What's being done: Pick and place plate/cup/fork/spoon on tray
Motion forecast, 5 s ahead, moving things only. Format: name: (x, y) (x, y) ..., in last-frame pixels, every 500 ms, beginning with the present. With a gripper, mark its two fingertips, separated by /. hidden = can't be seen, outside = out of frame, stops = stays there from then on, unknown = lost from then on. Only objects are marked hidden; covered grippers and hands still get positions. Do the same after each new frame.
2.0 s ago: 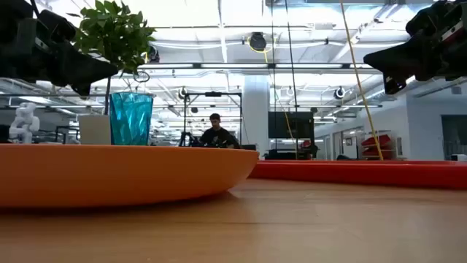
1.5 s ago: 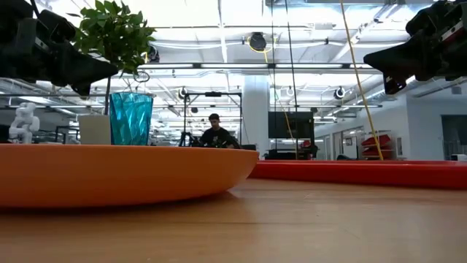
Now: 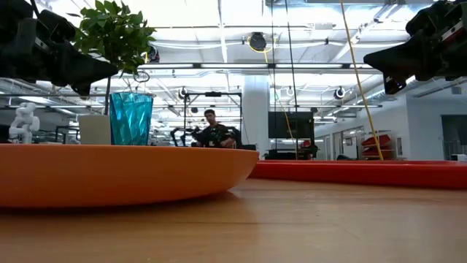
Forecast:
robot's left gripper: (116, 69)/(115, 68) (117, 63)/(116, 61) (117, 59)/(116, 57) (119, 40)/(118, 39) (121, 56)/(120, 55) (121, 55)/(120, 54) (121, 53)/(120, 52) (121, 66)/(121, 64) (121, 73)/(120, 72) stops
robot's right gripper: (366, 72)/(366, 72) (366, 72)/(366, 72) (366, 71)/(366, 71) (368, 28)/(368, 28) (370, 16)/(370, 16) (367, 12)/(367, 13) outside/(317, 1) (269, 67)/(275, 72) (278, 119)/(280, 123) (321, 142)/(318, 143) (340, 147)/(343, 148)

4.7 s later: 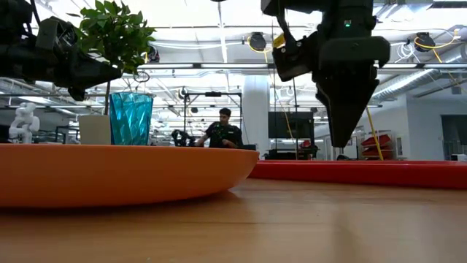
orange plate: (102, 174) (102, 174) (102, 174) (102, 174) (96, 176) (89, 179) (84, 181) stops
red tray: (350, 173) (340, 173) (330, 172) (320, 172) (309, 172) (299, 172) (291, 172) stops
robot's right gripper: (341, 148)/(339, 147) (346, 158)/(349, 157) (346, 179)/(346, 175) (344, 176)/(343, 175) (357, 177)/(355, 175) (347, 175)/(344, 174) (331, 174)/(329, 173) (336, 175)/(333, 173) (334, 175)/(330, 172) (334, 174)/(330, 171) (337, 177)/(326, 169)

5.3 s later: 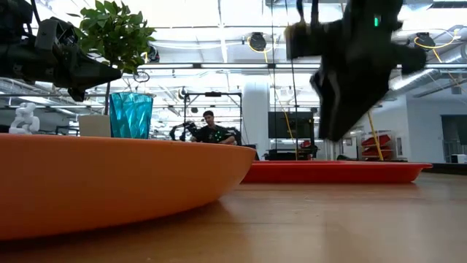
orange plate: (84, 181) (84, 181) (84, 181) (84, 181) (67, 185) (64, 180) stops
red tray: (293, 172) (293, 172) (293, 172) (277, 172) (263, 175) (276, 175) (286, 175) (286, 175) (286, 175) (286, 175) (280, 174)
robot's right gripper: (332, 141)/(323, 138) (284, 134)/(283, 132) (253, 153)/(253, 153) (247, 184)/(247, 184) (249, 190)/(249, 190) (268, 197)/(268, 197) (261, 123)/(261, 123) (312, 129)/(314, 129) (350, 169)/(350, 168) (352, 177)/(352, 177) (335, 187)/(335, 187)

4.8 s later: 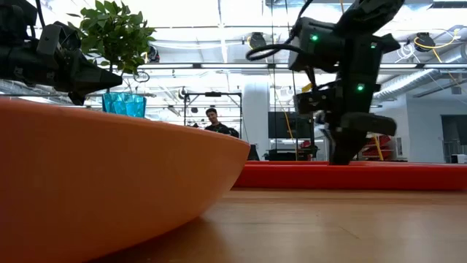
orange plate: (64, 180) (64, 180) (64, 180) (64, 180) (64, 180) (64, 180) (64, 180) (64, 180) (44, 155) (13, 122) (9, 136)
red tray: (285, 175) (273, 174) (271, 174) (271, 174) (272, 174) (270, 174) (269, 174) (271, 174) (269, 176) (258, 178) (256, 177)
robot's left gripper: (121, 81)/(121, 80) (121, 81)/(121, 80) (121, 81)/(121, 80) (121, 81)/(121, 80) (122, 85)/(121, 84) (122, 85)/(121, 84) (122, 85)/(121, 84) (122, 85)/(121, 84) (122, 93)/(122, 92) stops
robot's right gripper: (346, 189)/(346, 189) (328, 185)/(328, 185) (323, 146)/(322, 145) (385, 146)/(391, 145) (400, 167)/(407, 166) (395, 162)/(402, 162) (393, 159)/(402, 160) (388, 171)/(399, 173) (399, 176)/(403, 177) (393, 176)/(399, 177) (389, 175)/(395, 176)

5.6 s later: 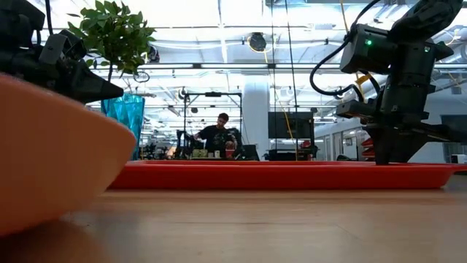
robot's left gripper: (122, 93)/(122, 92) (122, 93)/(122, 92) (122, 93)/(122, 92) (122, 93)/(122, 92) (122, 93)/(122, 92) (124, 75)/(123, 73) (99, 45)/(97, 43) (100, 53)/(97, 52) (127, 35)/(126, 34) (132, 42)/(132, 41) (132, 44)/(132, 43)
robot's right gripper: (385, 174)/(391, 175) (386, 174)/(393, 175) (366, 167)/(383, 173) (371, 150)/(392, 158) (318, 74)/(323, 93) (271, 57)/(265, 75) outside/(183, 26) (115, 28)/(129, 60) (89, 86)/(120, 119) (100, 106)/(141, 142) (111, 129)/(155, 161)

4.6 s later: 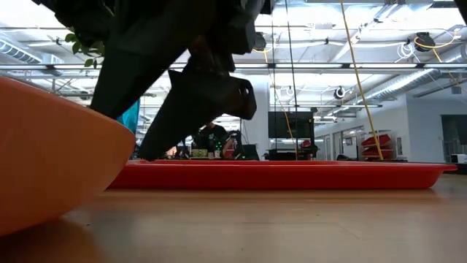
orange plate: (4, 152) (4, 152) (18, 186) (20, 174) (25, 181) (46, 141) (71, 102) (97, 112) (124, 106) (142, 50) (222, 94)
robot's left gripper: (132, 44)/(132, 42) (132, 44)/(132, 43) (132, 44)/(132, 43) (132, 44)/(132, 43) (132, 44)/(132, 43) (132, 44)/(132, 43) (132, 44)/(132, 43) (132, 44)/(131, 43) (131, 44)/(131, 43) (127, 48)/(127, 46) (123, 52)/(122, 51)
robot's right gripper: (107, 115)/(149, 149) (115, 135)/(158, 166) (129, 183)/(154, 197) (130, 182)/(145, 191) (132, 179)/(140, 184) (143, 104)/(149, 111) (188, 77)/(188, 77) (199, 93)/(199, 93) (225, 108)/(225, 108) (235, 83)/(235, 83) (271, 97)/(271, 97)

